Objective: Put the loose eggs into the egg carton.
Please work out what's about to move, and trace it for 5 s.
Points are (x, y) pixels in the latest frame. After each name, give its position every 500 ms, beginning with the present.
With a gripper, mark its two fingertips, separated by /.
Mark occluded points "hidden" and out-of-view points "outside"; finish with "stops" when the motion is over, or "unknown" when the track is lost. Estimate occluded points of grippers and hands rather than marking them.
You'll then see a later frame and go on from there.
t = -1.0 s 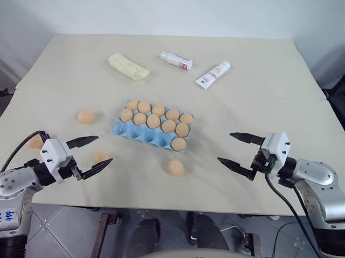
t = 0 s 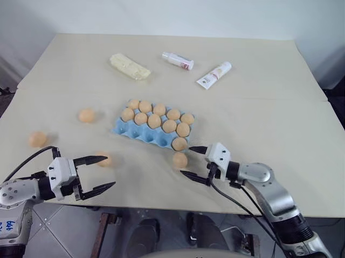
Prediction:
brown egg: (180, 160) (179, 162) (174, 130) (157, 136) (159, 137) (165, 137) (164, 137) (163, 137) stops
brown egg: (103, 160) (101, 160) (99, 160) (99, 161) (99, 161) (106, 157) (104, 159) (123, 146) (143, 133) (146, 132) (146, 132)
brown egg: (38, 139) (36, 140) (33, 142) (32, 143) (33, 142) (42, 137) (40, 138) (39, 138) (38, 139) stops
left gripper: (108, 157)/(116, 182) (107, 157)/(116, 182) (105, 152)/(118, 173) (103, 151)/(117, 170) (74, 161)/(92, 178) (80, 164)/(97, 178) (109, 145)/(122, 154) (124, 130)/(138, 143) (140, 116)/(154, 133) (122, 112)/(138, 127) (101, 109)/(120, 119)
right gripper: (189, 148)/(180, 171) (177, 151)/(170, 167) (175, 121)/(165, 134) (157, 120)/(148, 137) (196, 151)/(194, 181) (199, 147)/(197, 179) (192, 150)/(190, 182) (192, 147)/(187, 178) (191, 144)/(185, 174) (190, 142)/(184, 173) (190, 141)/(184, 172)

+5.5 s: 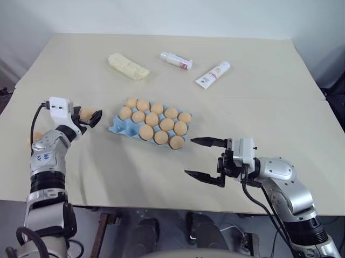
brown egg: (86, 115) (87, 112) (126, 121) (130, 128) (133, 128) (135, 127) (131, 128) (132, 128) (133, 128) (134, 130) (136, 129)
brown egg: (36, 140) (38, 138) (38, 139) (36, 140) (38, 138) (41, 137) (36, 139) (36, 138) (97, 125) (120, 123) (123, 126)
left gripper: (81, 107)/(101, 110) (80, 110)/(96, 111) (121, 116)/(135, 125) (115, 118)/(129, 137) (43, 150)/(70, 158) (12, 161)/(42, 160) (20, 141)/(46, 137) (27, 137)/(46, 134) (92, 119)/(106, 126) (114, 111)/(127, 124) (92, 130)/(106, 150)
right gripper: (190, 140)/(184, 171) (191, 139)/(184, 169) (191, 139)/(184, 169) (191, 140)/(184, 169) (189, 141)/(184, 172) (188, 141)/(184, 172) (188, 139)/(183, 169) (189, 139)/(183, 169) (190, 141)/(184, 170) (190, 140)/(183, 170) (197, 142)/(191, 173)

